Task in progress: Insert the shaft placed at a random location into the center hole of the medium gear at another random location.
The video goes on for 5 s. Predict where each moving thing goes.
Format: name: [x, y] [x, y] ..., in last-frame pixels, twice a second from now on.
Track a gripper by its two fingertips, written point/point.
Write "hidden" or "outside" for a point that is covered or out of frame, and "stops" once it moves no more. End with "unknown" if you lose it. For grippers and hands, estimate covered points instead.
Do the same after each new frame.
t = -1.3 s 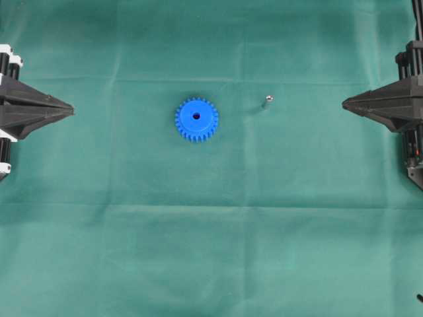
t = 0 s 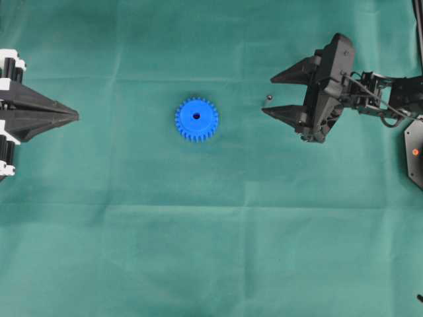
small metal shaft: [268, 102] [268, 102] [268, 99] [268, 92] [269, 85] [270, 84] [245, 89] [207, 97] [198, 103] [197, 108] [197, 112]
robot's right gripper: [260, 111]/[268, 77] [261, 111]/[270, 79] [265, 98]/[267, 93] [265, 97]/[266, 92] [267, 84]/[269, 78] [268, 83]/[270, 77] [244, 87]/[245, 81] [199, 96]/[200, 90] [190, 100]/[191, 94] [191, 104]/[192, 99] [192, 112]/[193, 106]

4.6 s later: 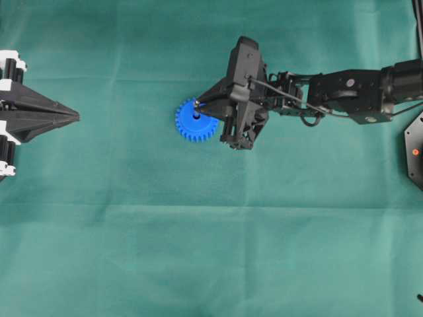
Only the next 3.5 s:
small metal shaft: [196, 108] [197, 113] [196, 115] stops
robot's right gripper: [191, 107]/[192, 101] [192, 113]/[193, 107] [191, 114]/[192, 109] [191, 114]/[192, 109] [185, 126]/[192, 90] [191, 119]/[199, 81] [211, 118]/[218, 80] [229, 122]/[235, 84]

